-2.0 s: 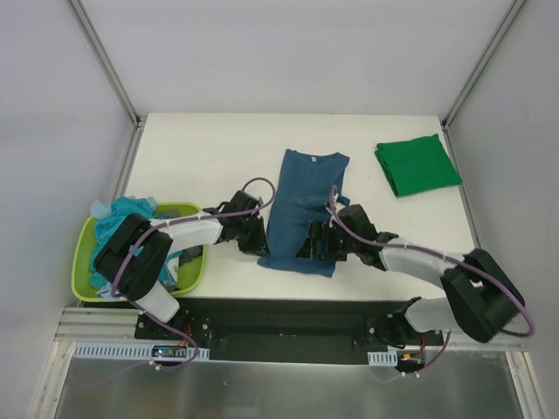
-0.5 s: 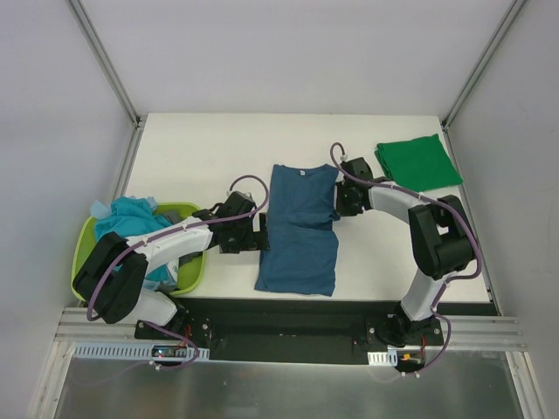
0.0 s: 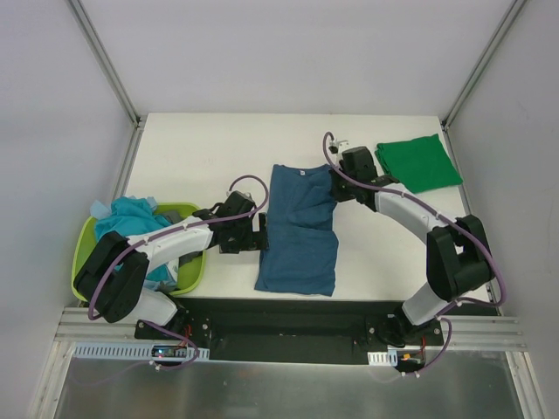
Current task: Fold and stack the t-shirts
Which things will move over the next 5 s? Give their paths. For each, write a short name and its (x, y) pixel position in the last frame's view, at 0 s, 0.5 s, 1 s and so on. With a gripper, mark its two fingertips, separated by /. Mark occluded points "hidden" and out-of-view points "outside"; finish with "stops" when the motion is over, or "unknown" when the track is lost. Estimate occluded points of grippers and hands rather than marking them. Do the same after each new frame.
dark blue t-shirt: (300, 230) (300, 230) (300, 230) (300, 230) (300, 230) (299, 230) (297, 232) (296, 241) (295, 240) (306, 230) (314, 223)
robot's left gripper: (240, 250)/(268, 248) (240, 250)/(267, 247) (239, 252)/(267, 249) (235, 265)/(262, 261) (248, 277)/(265, 275) (259, 280)/(259, 280) (255, 282)/(256, 282) (243, 280)/(243, 280) (243, 241)/(243, 241) (276, 198)/(276, 198) (297, 184)/(298, 184)
robot's right gripper: (332, 193)/(332, 193) (325, 181)/(325, 181) (321, 176)/(343, 172) (318, 222)/(345, 211) (309, 298)/(328, 276) (315, 302)/(329, 286) (318, 297)/(323, 291) (307, 308)/(307, 308) (314, 277)/(314, 277) (338, 243)/(338, 243) (349, 228)/(349, 228)

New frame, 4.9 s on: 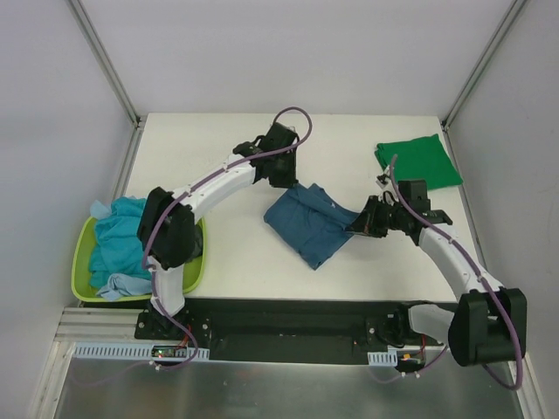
dark blue t-shirt: (313, 223) (319, 221) (319, 221) (320, 219) (320, 217) (316, 238) (314, 245) (314, 245) (314, 247) (310, 253) (307, 255)
robot's left gripper: (294, 185)/(294, 185) (298, 178)/(318, 178) (278, 179)/(305, 180) (275, 199)/(301, 202) (294, 212)/(315, 214) (280, 246)/(304, 250) (258, 252)/(283, 252) (273, 259)/(280, 258) (272, 257)/(272, 257) (259, 269)/(274, 267) (273, 222)/(293, 221)
robot's right gripper: (347, 230)/(347, 230) (357, 214)/(364, 217) (335, 201)/(359, 205) (302, 186)/(323, 193) (301, 184)/(320, 192) (302, 199)/(322, 203) (341, 241)/(360, 249) (334, 266)/(343, 271) (346, 273)/(346, 273) (340, 277)/(348, 280) (348, 242)/(365, 249)

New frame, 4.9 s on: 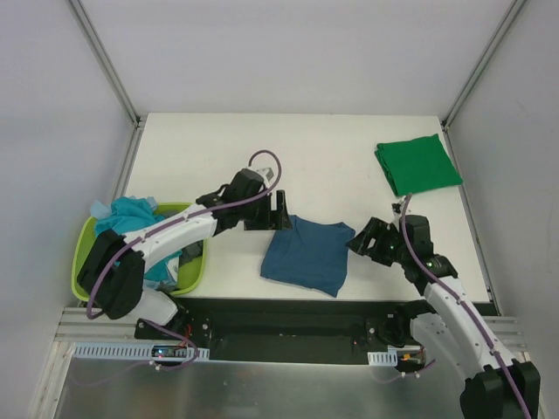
dark blue t-shirt: (307, 255) (307, 255) (308, 255) (313, 250) (322, 245) (328, 239) stops
robot's left gripper: (269, 227)/(291, 226) (276, 220)/(288, 219) (284, 220)/(284, 220) (280, 214)/(280, 214) (294, 211)/(295, 211) (286, 205)/(303, 205) (272, 224)/(295, 231) (284, 260)/(296, 266) (293, 257)/(296, 259) (295, 257)/(295, 258) (290, 254)/(290, 254)
robot's right gripper: (347, 244)/(364, 251) (342, 234)/(351, 238) (343, 233)/(343, 233) (356, 230)/(356, 230) (365, 236)/(365, 236) (363, 216)/(371, 220) (371, 218)/(394, 231) (357, 261)/(375, 275) (359, 265)/(369, 271) (356, 268)/(358, 270) (362, 267)/(362, 267)

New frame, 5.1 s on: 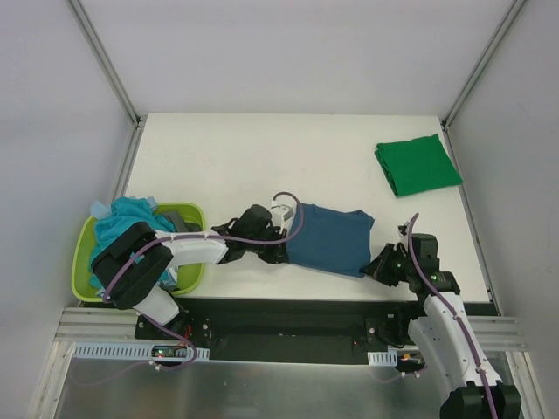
dark blue t-shirt: (330, 240) (328, 244) (325, 245) (325, 246) (326, 247) (326, 247) (325, 247) (315, 235) (352, 190) (390, 161) (400, 145)
robot's left gripper: (287, 258)/(288, 258) (274, 265)/(291, 273) (287, 230)/(311, 239) (288, 258)/(310, 264) (269, 239)/(294, 243) (229, 244)/(259, 243) (226, 248)/(256, 245) (220, 247)/(250, 243) (211, 241)/(241, 236) (199, 238)/(231, 231) (193, 233)/(224, 225)
robot's right gripper: (362, 271)/(362, 271) (357, 269)/(378, 283) (344, 233)/(359, 244) (339, 254)/(355, 268) (354, 236)/(376, 246) (347, 247)/(372, 255) (344, 254)/(361, 256) (338, 236)/(339, 236) (375, 181)/(376, 181) (402, 150)/(403, 150) (411, 130)/(412, 130)

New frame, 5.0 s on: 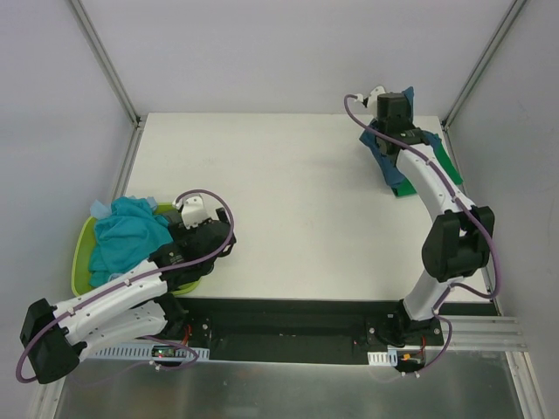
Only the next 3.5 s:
dark blue t-shirt: (401, 144) (403, 153) (412, 153) (416, 155) (420, 156) stops
robot's left gripper: (193, 233)/(224, 225) (192, 233)/(224, 224) (190, 232)/(221, 223) (187, 232)/(217, 222) (187, 232)/(218, 222) (194, 229)/(225, 220) (206, 233)/(237, 227) unknown
robot's right gripper: (411, 130)/(412, 130) (417, 139)/(418, 138) (431, 136)/(432, 136) (438, 146)/(439, 145) (431, 147)/(460, 141) (424, 147)/(455, 151) (380, 213)/(407, 222) unknown

